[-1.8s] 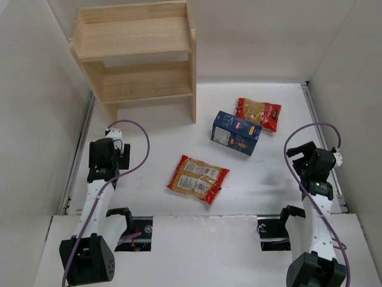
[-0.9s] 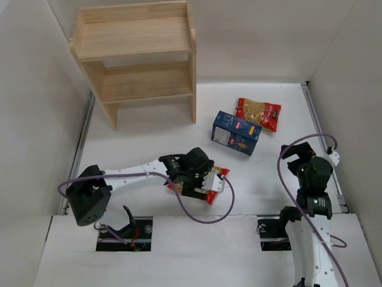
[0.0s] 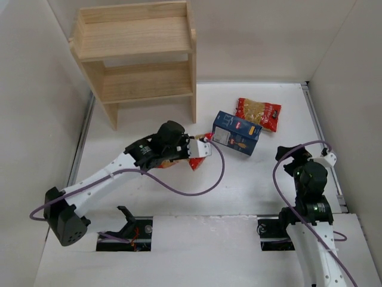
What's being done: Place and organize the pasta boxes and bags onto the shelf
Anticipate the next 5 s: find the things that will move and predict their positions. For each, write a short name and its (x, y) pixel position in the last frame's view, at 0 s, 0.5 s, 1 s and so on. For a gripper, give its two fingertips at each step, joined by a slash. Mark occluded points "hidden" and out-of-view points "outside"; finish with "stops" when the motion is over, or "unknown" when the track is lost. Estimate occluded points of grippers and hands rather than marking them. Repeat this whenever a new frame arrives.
red pasta bag with white labels: (182, 147) (132, 56) (103, 2) (106, 10) (107, 24) (108, 35) (108, 41) (108, 39) (108, 34) (110, 35) (111, 36)
robot's left gripper: (184, 145)/(185, 148) (137, 35)/(139, 38) outside/(111, 2) (96, 2)/(98, 6) (105, 17)/(108, 22) outside/(101, 24) (64, 11)/(90, 36) (63, 9)/(89, 33) outside/(96, 24) outside/(106, 22) (69, 4)/(101, 28)
robot's right gripper: (280, 147)/(293, 159) (266, 134)/(282, 145) (252, 130)/(268, 140) (251, 125)/(267, 134) (251, 113)/(267, 122) (258, 94)/(273, 105) (253, 108)/(269, 115) (262, 109)/(263, 109) (265, 104)/(265, 104) (266, 111)/(267, 112) (266, 116)/(267, 116)

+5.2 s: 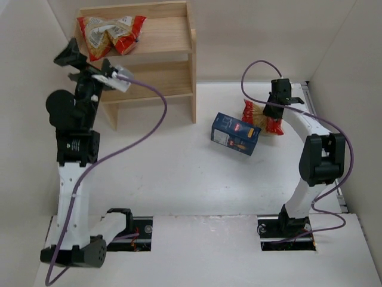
red and clear pasta bag: (263, 118) (275, 67) (225, 20) (168, 14) (161, 25) (157, 31) (156, 31) (163, 29) (159, 23) stops
robot's left gripper: (75, 38)/(106, 58) (111, 126)/(131, 141) (110, 137)/(130, 150) (107, 144)/(128, 154) (110, 149)/(132, 158) (112, 124)/(136, 135) (137, 40)/(163, 61) (139, 22)/(163, 44) (123, 4)/(149, 23) (120, 11)/(150, 30) (117, 61)/(146, 79)
robot's right gripper: (268, 114)/(269, 114) (288, 64)/(289, 64) outside outside (173, 11)/(174, 11) (179, 9)/(180, 10) (178, 6)/(183, 9) outside outside (256, 31)/(281, 33) (224, 118)/(238, 105)

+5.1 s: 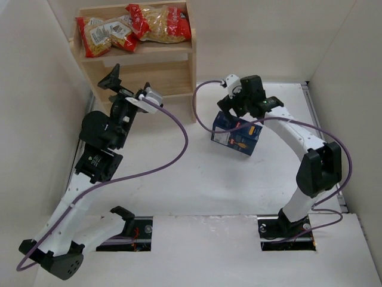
blue pasta box: (236, 133) (236, 133) (235, 137) (226, 141) (193, 152) (161, 105) (140, 80) (146, 80) (147, 76) (138, 81) (132, 85)
robot's left gripper: (119, 64)/(147, 82) (119, 78)/(144, 95) (119, 79)/(144, 96) (79, 91)/(110, 100) (40, 119)/(74, 116) (29, 147)/(63, 137) (52, 137)/(85, 132) (63, 136)/(95, 134) (64, 138)/(95, 136) (59, 139)/(90, 136) (55, 139)/(86, 136)
robot's right gripper: (225, 116)/(240, 103) (224, 132)/(236, 120) (227, 141)/(238, 130) (219, 137)/(231, 136) (197, 144)/(202, 153) (163, 89)/(163, 100) (145, 72)/(145, 82) (156, 74)/(156, 84) (152, 68)/(152, 81) (138, 75)/(140, 90) (134, 77)/(137, 92)

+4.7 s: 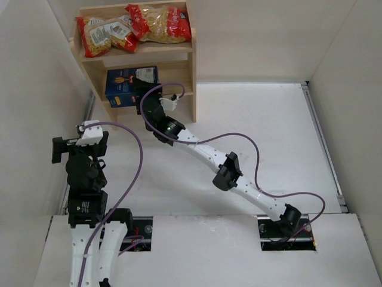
blue pasta box: (132, 86) (131, 83) (132, 84) (135, 82) (137, 80) (135, 80) (138, 76) (140, 74) stops
robot's left gripper: (56, 139)/(88, 135) (57, 139)/(88, 136) (96, 97)/(120, 107) (96, 82)/(118, 92) (93, 79)/(117, 87) (113, 82)/(136, 92) (131, 75)/(152, 88) (97, 100)/(125, 111) (80, 157)/(110, 159) (78, 171)/(107, 166) (76, 182)/(104, 174)
robot's right gripper: (134, 79)/(137, 95) (133, 76)/(135, 92) (131, 79)/(134, 95) (132, 80)/(137, 97) (153, 86)/(163, 105) (181, 78)/(199, 95) (215, 57)/(235, 78) (244, 53)/(268, 64) (243, 98)/(270, 95) (257, 152)/(278, 156) (259, 154)/(277, 163)

